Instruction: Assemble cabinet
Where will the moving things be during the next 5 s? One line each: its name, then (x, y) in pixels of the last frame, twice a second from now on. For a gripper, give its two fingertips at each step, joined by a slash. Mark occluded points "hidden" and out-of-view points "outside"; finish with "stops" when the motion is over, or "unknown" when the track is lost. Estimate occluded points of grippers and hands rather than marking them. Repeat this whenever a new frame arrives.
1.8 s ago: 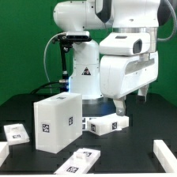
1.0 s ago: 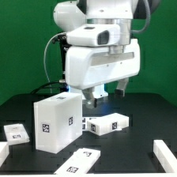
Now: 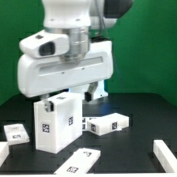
gripper: (52, 110)/(85, 101) (55, 111)/(88, 102) (47, 110)/(85, 105) (31, 107)/(66, 104) (28, 109)/(62, 107) (27, 111)/(56, 114) (16, 110)/(37, 114) (15, 110)/(34, 114) (17, 111)/(24, 121) (19, 115)/(18, 124) (21, 119)/(9, 126)

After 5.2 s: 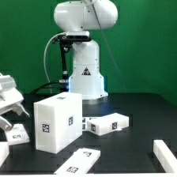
white cabinet body: (58, 122) (58, 122) (58, 122) (53, 124) (50, 124) (52, 116) (57, 113) (97, 106) (113, 104) (127, 107) (128, 117)
gripper: (26, 120)/(12, 128) (42, 121)/(29, 131) (46, 119)/(33, 130) (42, 123)/(38, 126) (40, 124)/(39, 125) (44, 111)/(43, 112) (52, 110)/(50, 112) (96, 100)/(96, 102) (112, 105)/(111, 107) (134, 109)/(134, 112) (137, 126)/(138, 129)

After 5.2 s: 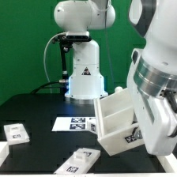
white cabinet body: (127, 121) (124, 124) (125, 124) (125, 133) (125, 142) (125, 151) (132, 154) (138, 156) stops
gripper: (136, 130)/(137, 134) (133, 134)/(134, 137) (133, 135)/(133, 139) (136, 141)/(137, 145) (144, 150)/(146, 152) (137, 156)/(138, 159) (139, 159)/(140, 161) (154, 167)/(156, 169) (154, 168)/(155, 170) (146, 151)/(156, 164) (129, 135)/(141, 147)

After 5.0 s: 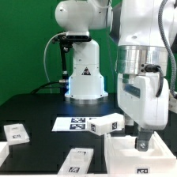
white cabinet door with handle: (17, 134) (17, 134) (17, 134) (17, 134) (17, 134) (17, 134) (17, 134) (17, 134) (17, 134) (21, 134) (32, 133)
gripper: (129, 135)/(141, 147) (97, 124)/(108, 133) (96, 125)/(105, 135) (49, 124)/(51, 132) (45, 125)/(49, 133) (31, 121)/(31, 129) (22, 120)/(23, 128) (17, 120)/(19, 128) (13, 121)/(14, 131) (12, 126)/(14, 136) (13, 130)/(13, 132)

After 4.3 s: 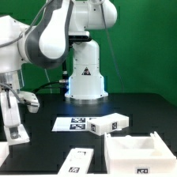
white cabinet door with handle: (17, 134) (27, 133) (38, 132) (60, 125) (95, 119) (112, 116) (116, 116) (119, 116) (117, 119) (115, 121) (133, 123)
gripper: (13, 126)/(14, 136) (13, 128)/(14, 134) (20, 129)/(20, 130) (57, 117)/(57, 118) (77, 111)/(77, 112) (103, 110)/(103, 111) (113, 107)/(113, 108) (117, 109)/(117, 110) (116, 111)/(117, 112) (113, 114)/(113, 114) (132, 114)/(133, 115)

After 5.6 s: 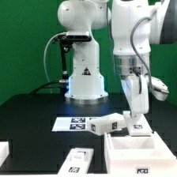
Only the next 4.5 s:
white cabinet door with handle: (137, 124) (137, 124) (137, 125) (139, 127) (141, 130) (142, 133) (143, 135) (144, 138) (146, 142) (148, 145)
gripper: (135, 116)/(135, 117) (135, 116)/(136, 117) (134, 117)/(134, 118) (137, 116)/(137, 117) (138, 121)/(139, 122) (140, 123)/(140, 124) (141, 126)/(141, 127) (142, 130)/(142, 131) (143, 135)/(144, 135) (146, 138)/(146, 139)

